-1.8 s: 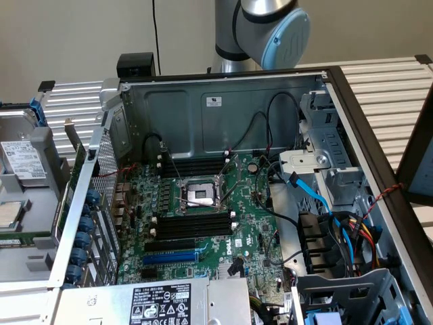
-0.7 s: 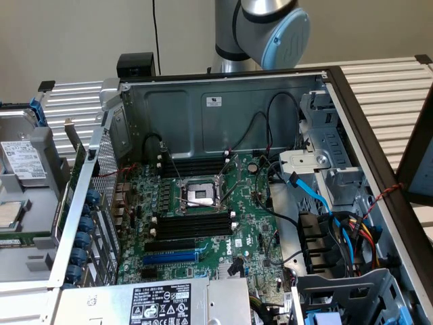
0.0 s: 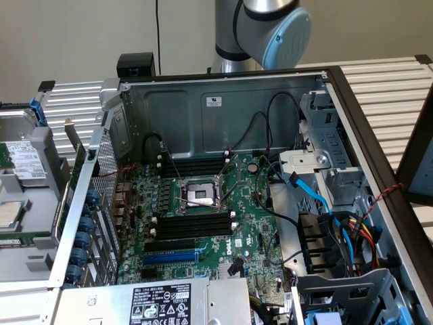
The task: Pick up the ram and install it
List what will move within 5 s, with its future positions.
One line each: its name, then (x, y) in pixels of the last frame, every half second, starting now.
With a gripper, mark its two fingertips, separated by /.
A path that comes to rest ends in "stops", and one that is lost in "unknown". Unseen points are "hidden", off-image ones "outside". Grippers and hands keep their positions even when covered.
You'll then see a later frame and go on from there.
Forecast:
green RAM stick: (1, 156) (5, 155) (9, 155) (16, 153) (23, 152) (35, 151) (51, 150) (67, 148) (82, 147) (97, 145) (111, 144)
black robot gripper: outside outside outside outside (23, 149)/(26, 145) (33, 148)/(35, 144) (49, 147)/(51, 143) (65, 145)/(67, 141) (80, 143)/(83, 139) (95, 142)/(98, 138) (110, 141)/(113, 137)

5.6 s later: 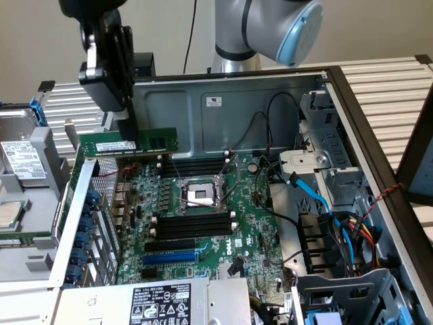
green RAM stick: (129, 142) (144, 139) (158, 136) (171, 132) (175, 126) (177, 124) (178, 123) (178, 123) (178, 123) (180, 122) (183, 121)
black robot gripper: (129, 139)/(131, 135) (143, 136)/(145, 132) (158, 133)/(160, 129) (170, 130)/(172, 125) (175, 124)/(176, 120) (177, 121)/(178, 117) (178, 120)/(179, 116) (178, 120)/(180, 116) (178, 120)/(179, 116) (181, 120)/(182, 116) (183, 119)/(185, 115)

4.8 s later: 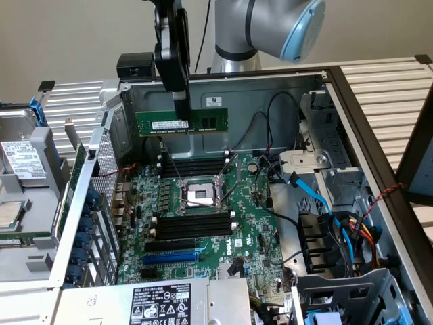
green RAM stick: (182, 122) (184, 120) (185, 119) (185, 119) (184, 121) (184, 124) (185, 129) (186, 134) (188, 136) (192, 136) (196, 137)
black robot gripper: (183, 120)/(184, 116) (184, 118)/(186, 114) (185, 117)/(187, 113) (185, 117)/(187, 112) (184, 119)/(186, 115) (184, 122)/(185, 118) (185, 127)/(186, 123) (186, 132)/(187, 127) (189, 134)/(190, 130) (193, 135)/(194, 131) (196, 136)/(197, 132)

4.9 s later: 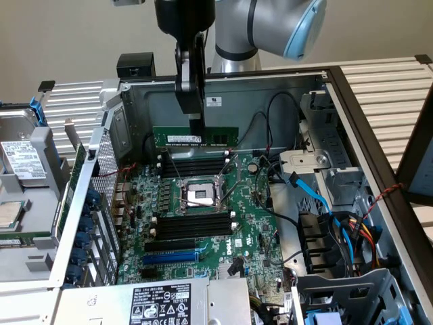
green RAM stick: (196, 137) (196, 140) (196, 143) (196, 146) (196, 149) (196, 154) (196, 159) (195, 164) (195, 170) (194, 174) (194, 174)
black robot gripper: (196, 135)/(197, 131) (196, 138)/(197, 134) (197, 141)/(197, 137) (197, 144)/(197, 140) (197, 147)/(198, 143) (196, 152)/(197, 148) (196, 157)/(196, 153) (195, 163)/(196, 159) (195, 168)/(195, 164) (194, 173)/(195, 169) (194, 173)/(195, 169)

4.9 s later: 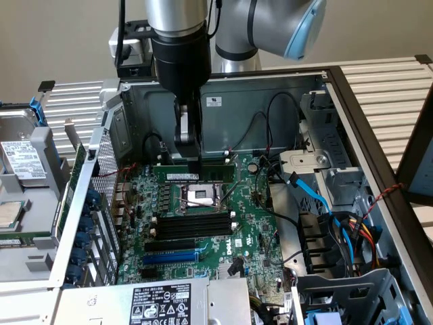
green RAM stick: (194, 174) (194, 174) (194, 175) (194, 177) (194, 183) (194, 188) (194, 193) (194, 198) (193, 200) (192, 204) (191, 208)
black robot gripper: (194, 173)/(195, 169) (194, 173)/(195, 169) (194, 174)/(195, 170) (194, 176)/(194, 172) (194, 181)/(194, 177) (194, 186)/(194, 182) (194, 192)/(195, 187) (194, 197)/(195, 193) (193, 199)/(194, 195) (192, 203)/(193, 198) (192, 207)/(192, 203)

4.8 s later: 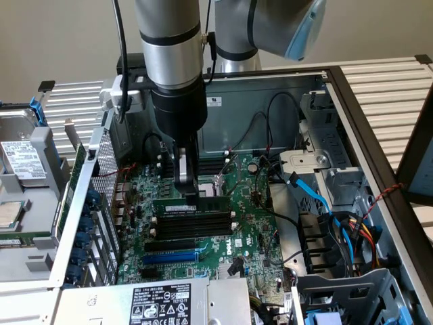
green RAM stick: (191, 207) (191, 210) (191, 213) (191, 214) (191, 215) (191, 216) stops
black robot gripper: (191, 205)/(192, 201) (192, 209)/(193, 205) (192, 212)/(193, 208) (192, 213)/(193, 209) (192, 214)/(193, 210) (192, 215)/(193, 211) (192, 216)/(193, 212) stops

